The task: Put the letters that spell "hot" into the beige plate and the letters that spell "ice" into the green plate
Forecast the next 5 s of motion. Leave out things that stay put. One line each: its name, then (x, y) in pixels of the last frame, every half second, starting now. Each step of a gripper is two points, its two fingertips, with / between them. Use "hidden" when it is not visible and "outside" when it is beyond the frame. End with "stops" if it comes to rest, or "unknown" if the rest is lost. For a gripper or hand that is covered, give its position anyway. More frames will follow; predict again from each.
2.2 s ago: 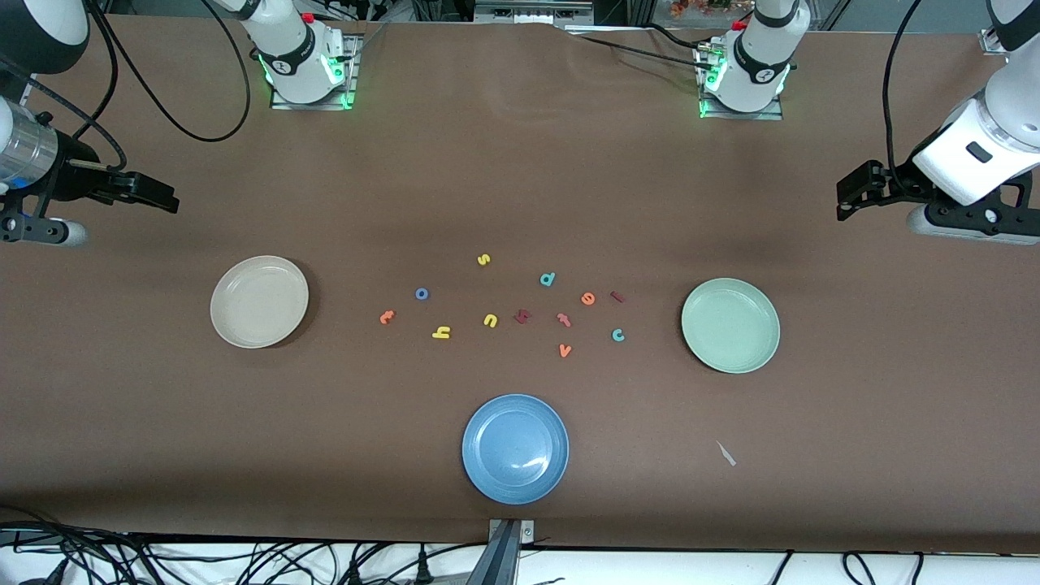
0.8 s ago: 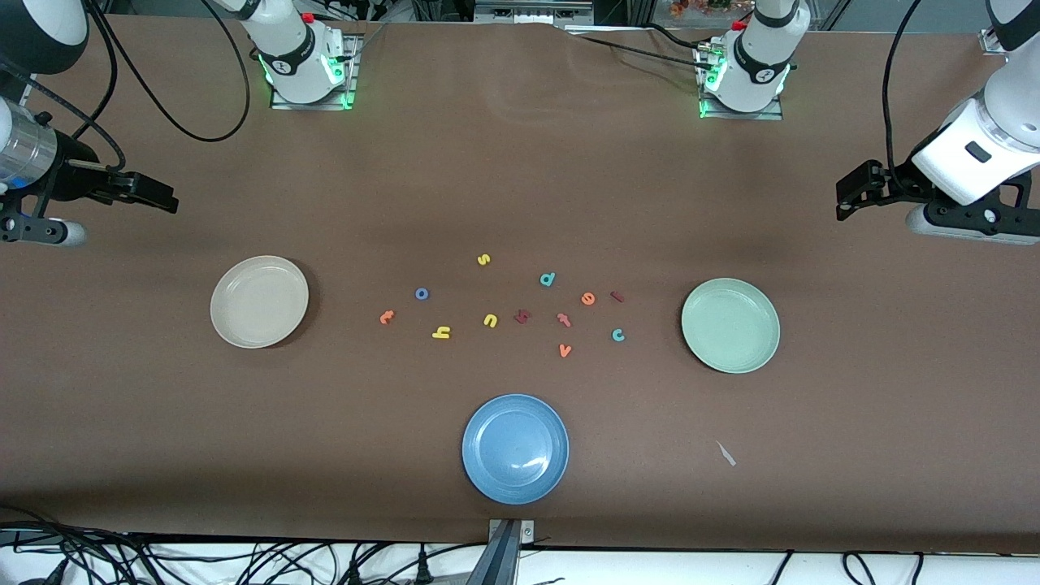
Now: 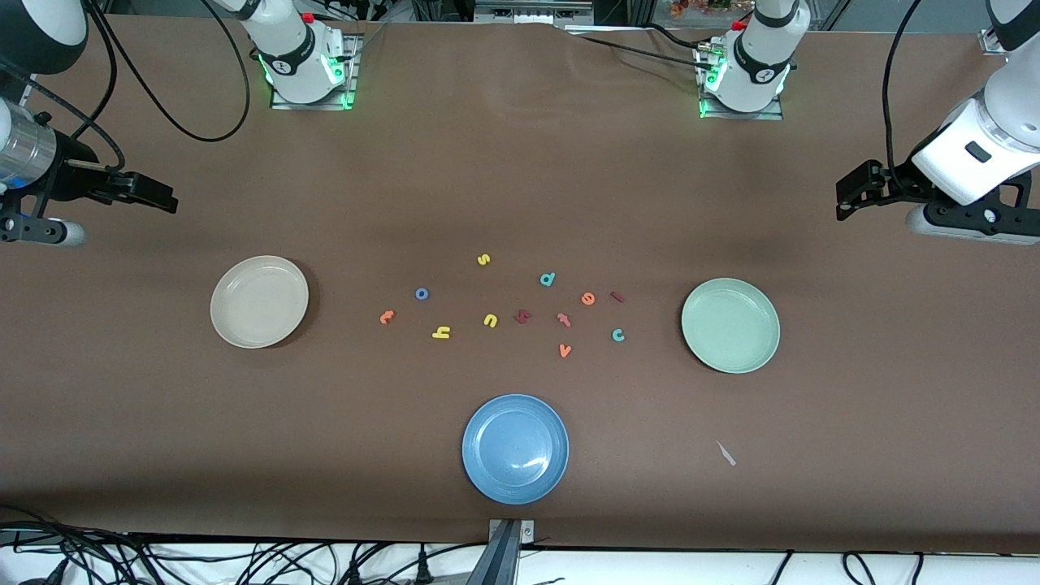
robot's left gripper: (839, 215)/(906, 223) (839, 215)/(906, 223) (839, 215)/(906, 222) (840, 215)/(906, 222) (840, 215)/(906, 222) (840, 215)/(906, 222) (836, 206)/(902, 214) (836, 204)/(903, 211) (835, 203)/(902, 211) (810, 206)/(876, 217) (804, 206)/(870, 218)
robot's right gripper: (115, 200)/(173, 207) (115, 200)/(173, 207) (115, 200)/(173, 207) (115, 200)/(173, 207) (115, 200)/(173, 207) (115, 200)/(173, 207) (115, 200)/(173, 207) (114, 199)/(172, 207) (112, 199)/(170, 207) (112, 199)/(170, 207) (150, 211)/(207, 216)

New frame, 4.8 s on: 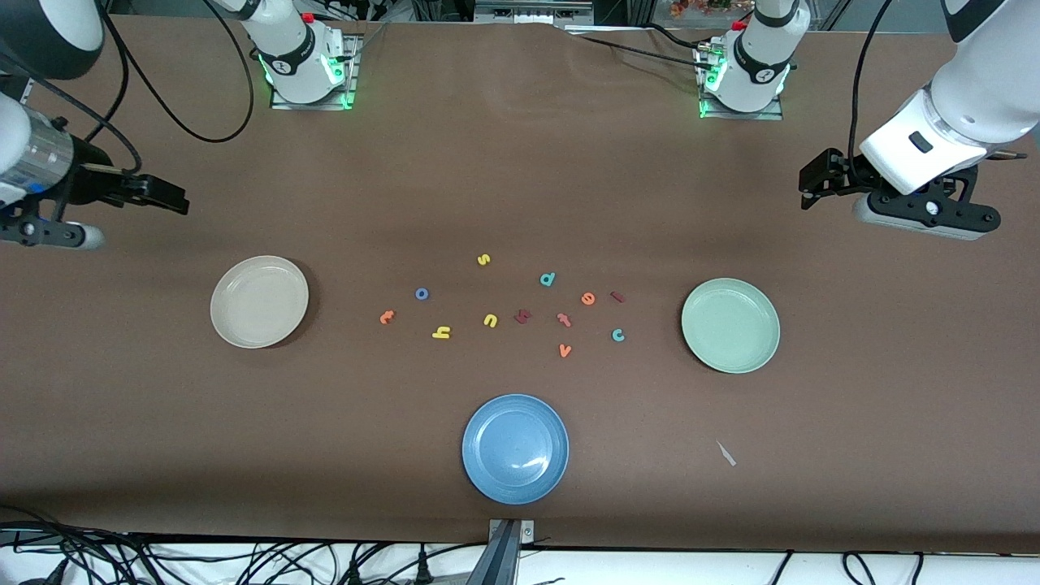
robot's left gripper: (805, 204)/(871, 216) (799, 225)/(864, 237) (711, 261)/(766, 278) (618, 297)/(665, 309) (587, 314)/(630, 320) (583, 313)/(623, 319) (597, 321)/(621, 325) (606, 325)/(628, 329) (611, 326)/(631, 329) (609, 331)/(630, 334) (607, 334)/(627, 337)
robot's right gripper: (128, 203)/(186, 209) (201, 229)/(256, 236) (318, 269)/(361, 290) (353, 290)/(383, 315) (376, 290)/(402, 317) (377, 298)/(402, 325) (374, 305)/(395, 328) (379, 311)/(394, 327) (383, 315)/(392, 325) (386, 318)/(391, 323) (356, 310)/(363, 315)

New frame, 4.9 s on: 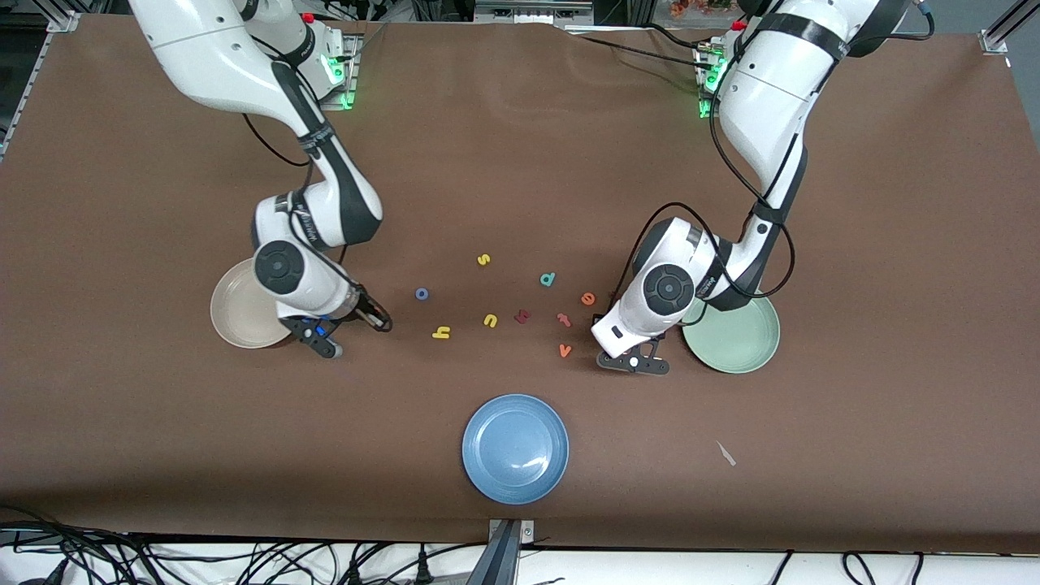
robot's left gripper: (607, 334)/(628, 337) (611, 337)/(623, 338) (623, 339)/(634, 340) (674, 339)/(686, 342) (696, 336)/(715, 342) (639, 306)/(683, 312) (582, 294)/(623, 284) (574, 302)/(598, 293) (576, 300)/(596, 292) (576, 302)/(587, 298) (591, 305)/(602, 301)
robot's right gripper: (370, 312)/(377, 317) (286, 302)/(295, 304) (260, 298)/(272, 300) (288, 291)/(325, 305) (371, 283)/(408, 298) (391, 276)/(428, 288) (396, 285)/(434, 295) (405, 287)/(437, 296) (417, 293)/(428, 296) (401, 298)/(413, 302) (311, 302)/(324, 304)

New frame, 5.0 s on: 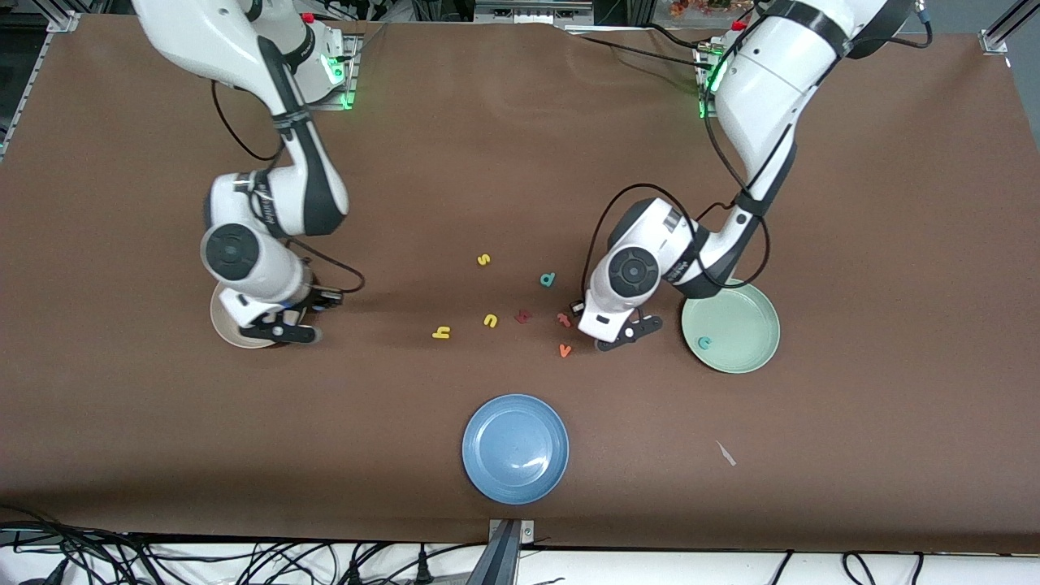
blue letter o: hidden (265, 296) hidden (283, 276) stops
robot's left gripper: (589, 305)/(600, 300) (648, 312)/(660, 309) (710, 320)/(727, 322) (682, 313)/(725, 318) (619, 300)/(660, 287) (599, 296)/(622, 282) (606, 299)/(615, 293) (612, 299)/(614, 297) (641, 293)/(644, 291) (699, 305)/(709, 305) (669, 301)/(711, 301)
robot's right gripper: (315, 303)/(328, 304) (253, 294)/(268, 294) (279, 294)/(321, 299) (375, 312)/(416, 326) (401, 325)/(435, 349) (416, 322)/(434, 359) (430, 314)/(440, 354) (434, 310)/(444, 350) (441, 314)/(449, 345) (445, 324)/(449, 338) (446, 327)/(449, 337)

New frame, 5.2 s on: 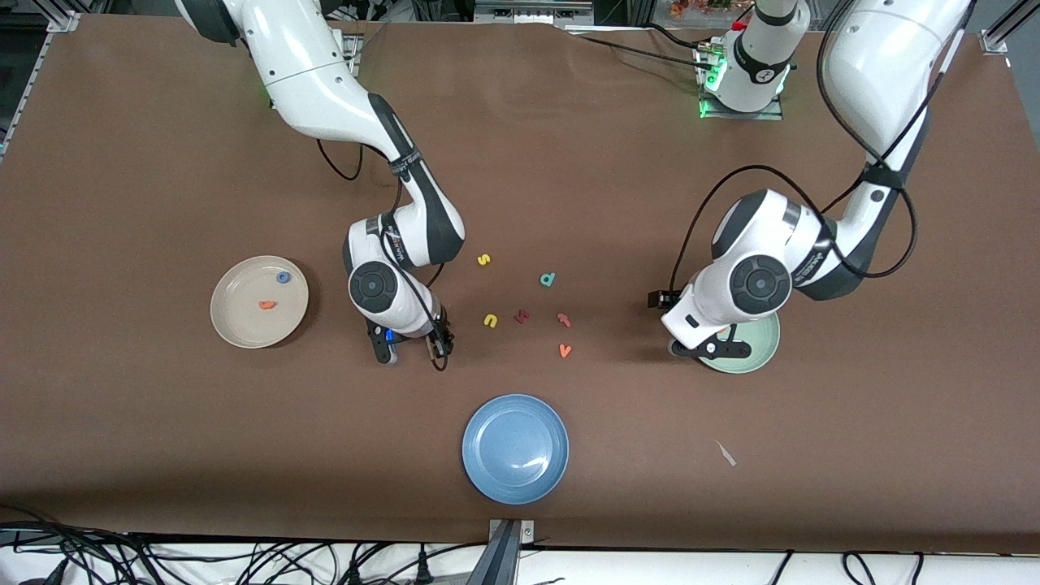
robot's left gripper: (660, 303)/(707, 305) (686, 299)/(741, 304) (741, 276)/(801, 284) (816, 218)/(879, 231) (813, 208)/(876, 222) (811, 207)/(873, 212) (825, 206)/(890, 210) (827, 197)/(893, 201) stops
robot's right gripper: (445, 326)/(449, 337) (407, 310)/(415, 318) (331, 293)/(342, 299) (283, 282)/(294, 285) (260, 286)/(273, 288) (252, 287)/(286, 296) (256, 278)/(300, 294) (254, 269)/(298, 288) (192, 243)/(243, 256) (102, 183)/(160, 199) (94, 191)/(155, 199)

